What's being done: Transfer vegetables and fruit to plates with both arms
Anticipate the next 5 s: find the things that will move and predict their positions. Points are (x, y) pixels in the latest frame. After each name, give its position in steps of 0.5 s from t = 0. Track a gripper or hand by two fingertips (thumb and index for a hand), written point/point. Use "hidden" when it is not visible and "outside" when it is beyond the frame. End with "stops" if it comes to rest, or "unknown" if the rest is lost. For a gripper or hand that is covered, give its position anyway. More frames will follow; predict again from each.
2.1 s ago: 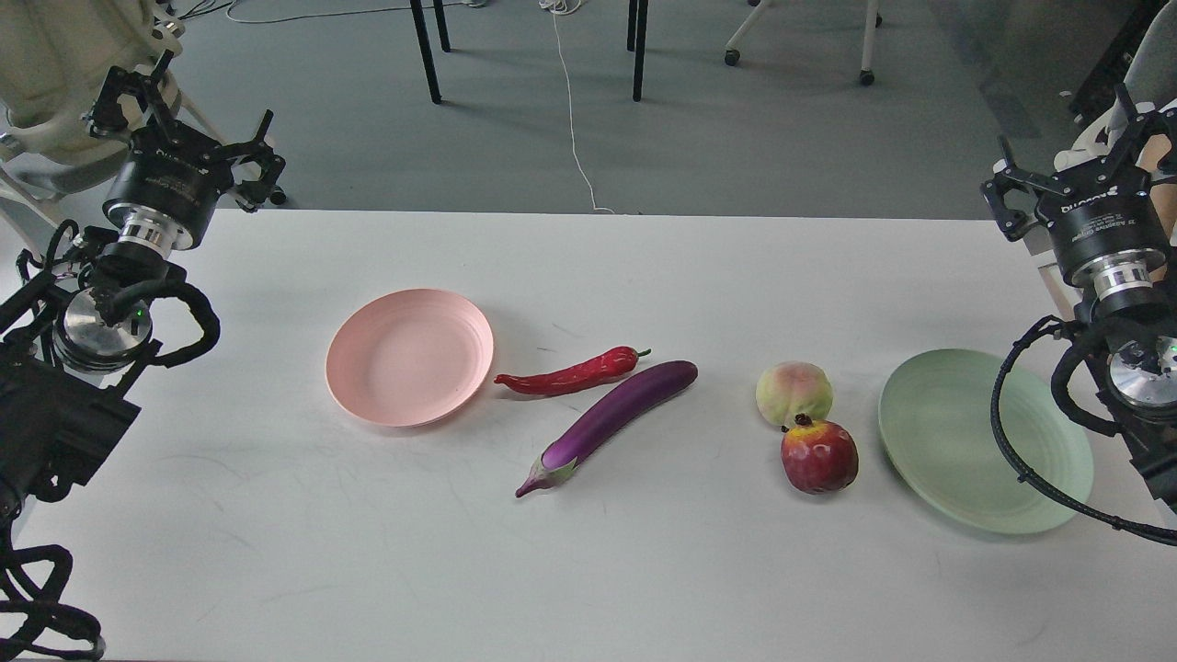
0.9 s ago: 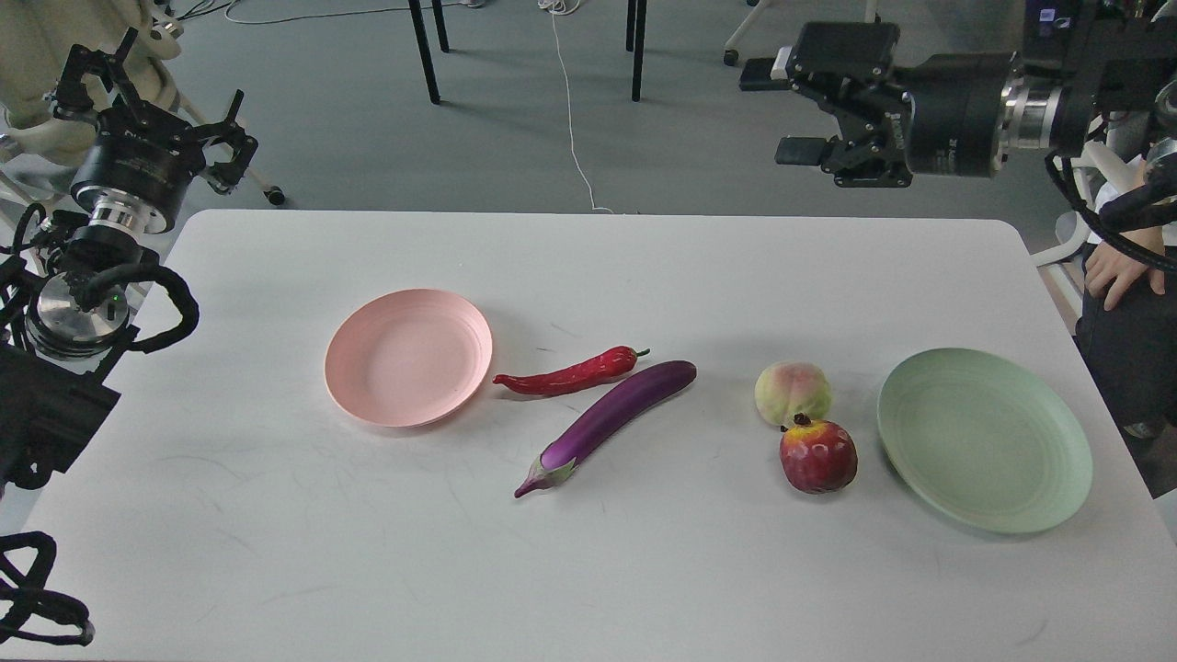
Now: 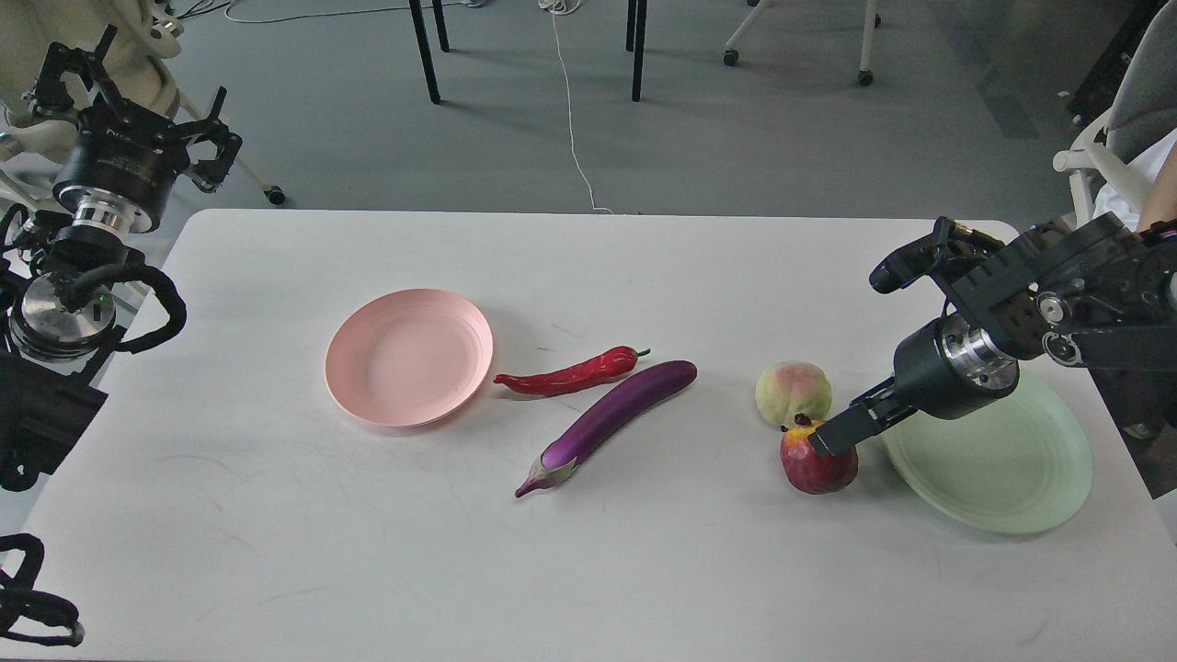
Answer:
red pomegranate: (818, 456) (817, 457) (806, 454) (803, 419) (919, 382) (997, 448) (985, 459) (989, 469) (972, 459) (976, 463) (973, 454)
pale green and pink peach: (793, 395) (793, 395) (793, 395) (793, 395) (793, 395) (793, 395) (793, 395) (793, 395) (791, 397) (791, 392) (859, 330)
robot's left gripper: (119, 28)/(221, 81) (111, 27)/(214, 81) (102, 28)/(206, 81) (84, 25)/(191, 77) (75, 23)/(184, 75) (77, 22)/(185, 75) (77, 22)/(185, 74) (82, 15)/(190, 69) (73, 20)/(182, 73) (71, 22)/(179, 75) (55, 18)/(166, 72)
robot's right gripper: (826, 450)/(883, 413) (803, 453)/(855, 419) (790, 478)/(833, 449) (778, 438)/(807, 419) (924, 398)/(957, 381) (989, 469)/(1043, 449) (946, 407)/(1010, 386) (798, 380)/(851, 343) (782, 399)/(833, 361) (768, 413)/(800, 389) (860, 331)/(893, 314)

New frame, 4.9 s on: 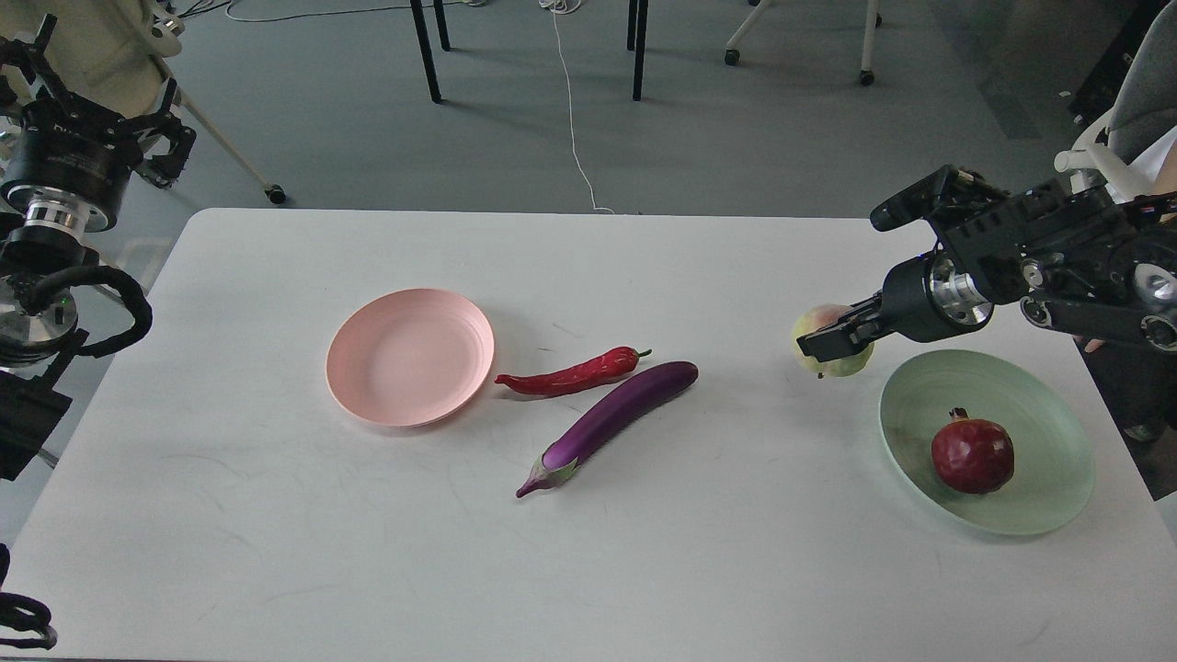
pale green and pink peach: (831, 340) (923, 349) (985, 383) (990, 404) (950, 397) (923, 392) stops
purple eggplant: (609, 423) (609, 423) (609, 423) (609, 423) (609, 423) (609, 423) (609, 423) (609, 423) (609, 423) (607, 420) (610, 377)
human hand: (1133, 326)/(1087, 349) (1144, 328)/(1087, 349) (1159, 331)/(1087, 349) (1168, 332)/(1089, 351) (1168, 325)/(1110, 344) outside outside outside outside outside outside
robot's left gripper: (59, 19)/(169, 73) (61, 20)/(171, 74) (72, 23)/(180, 76) (60, 19)/(170, 74) (73, 10)/(182, 66) (214, 33)/(269, 119) (476, 199)/(449, 248) (619, 374)/(567, 338) (640, 457)/(604, 403) (619, 446)/(594, 415) (616, 420)/(608, 411)
robot's right gripper: (825, 343)/(856, 324) (1022, 400)/(1060, 388) (1024, 428)/(1080, 413) (991, 401)/(1056, 384) (945, 290)/(1009, 280) (865, 141)/(903, 181) (930, 68)/(917, 146) (1113, 67)/(1023, 144) outside/(1080, 251) outside/(1086, 251) outside/(1092, 247)

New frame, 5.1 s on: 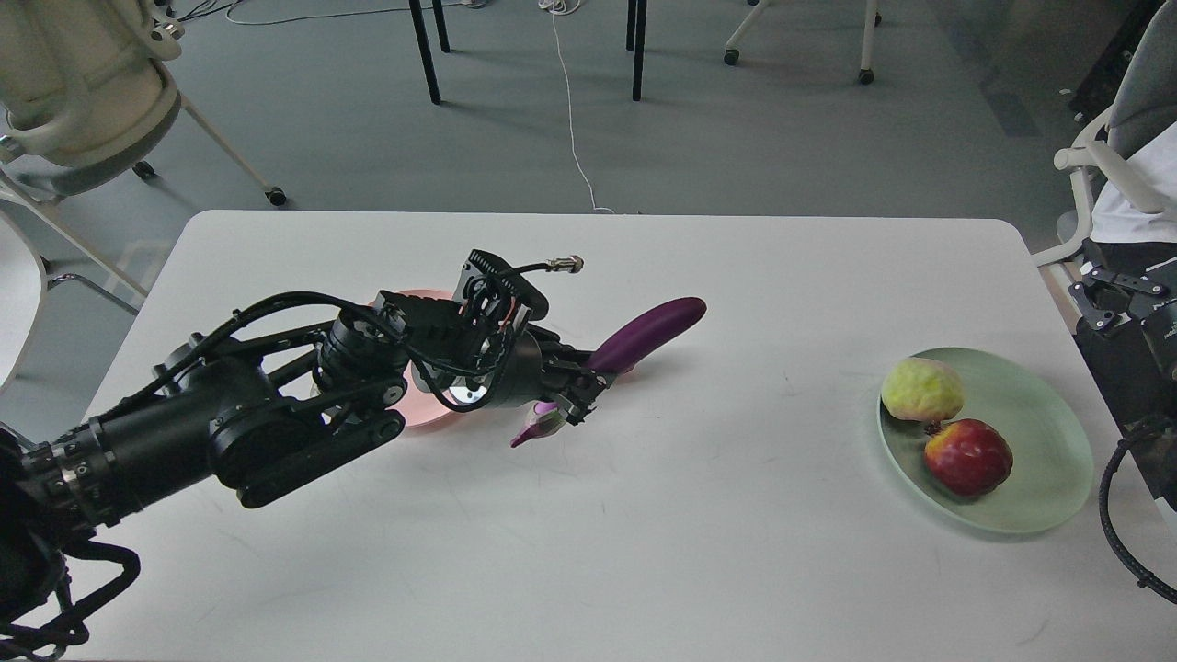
purple eggplant: (611, 364) (404, 318) (389, 338) stops
red chili pepper: (576, 375) (576, 375) (576, 375) (576, 375) (576, 375) (576, 375) (573, 363) (565, 323) (436, 356) (439, 381) (439, 381)
robot's left gripper: (608, 379)/(599, 370) (409, 340)/(395, 332) (419, 362)/(374, 340) (475, 304)/(427, 276) (614, 382)/(582, 347) (594, 397)/(567, 368) (573, 396)/(565, 388) (578, 356)/(571, 346) (441, 394)/(403, 359) (468, 293)/(413, 272) outside/(426, 75)
robot's right gripper: outside/(1098, 246) outside/(1107, 243) outside/(1119, 240) outside/(1121, 241) outside/(1129, 235) outside/(1128, 234) outside/(1130, 233) outside/(1133, 232) outside/(1129, 232) outside/(1147, 211) outside/(1144, 156)

